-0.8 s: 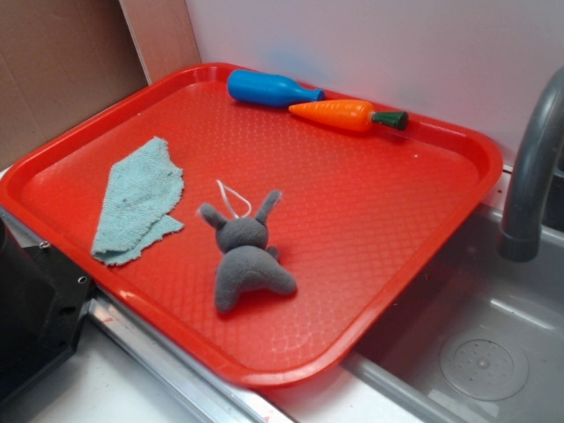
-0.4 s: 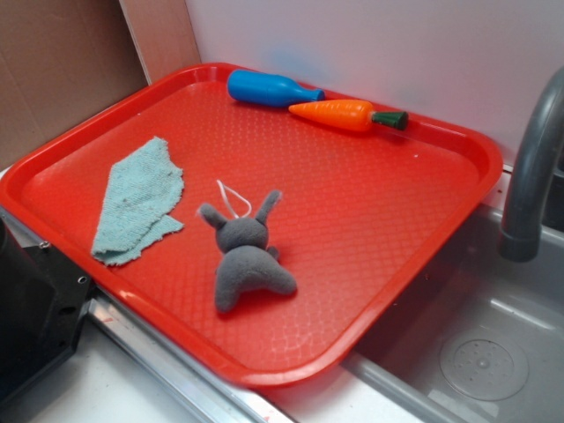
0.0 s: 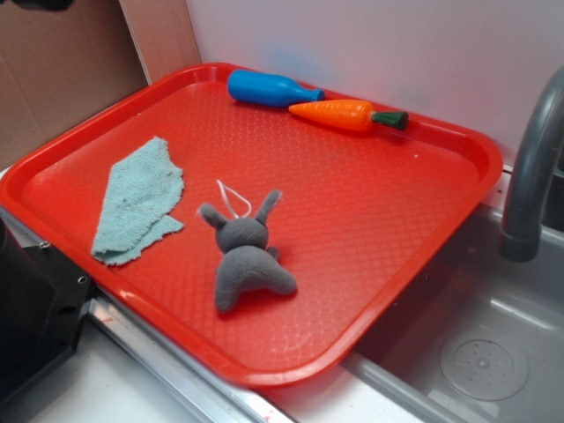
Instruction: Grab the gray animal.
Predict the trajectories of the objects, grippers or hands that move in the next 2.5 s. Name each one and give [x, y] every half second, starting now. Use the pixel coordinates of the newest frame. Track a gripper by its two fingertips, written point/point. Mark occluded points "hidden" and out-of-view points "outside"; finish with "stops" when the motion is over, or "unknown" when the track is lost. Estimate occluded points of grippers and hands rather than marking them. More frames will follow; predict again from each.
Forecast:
gray plush bunny: [248, 256] [248, 256] [248, 256] [247, 254] [244, 253] [211, 191]
robot's right gripper: [13, 4]/[68, 7] [69, 98]/[154, 77] [169, 207]/[257, 187] [227, 274]/[309, 266] [236, 275]/[298, 269] [209, 185]/[263, 187]

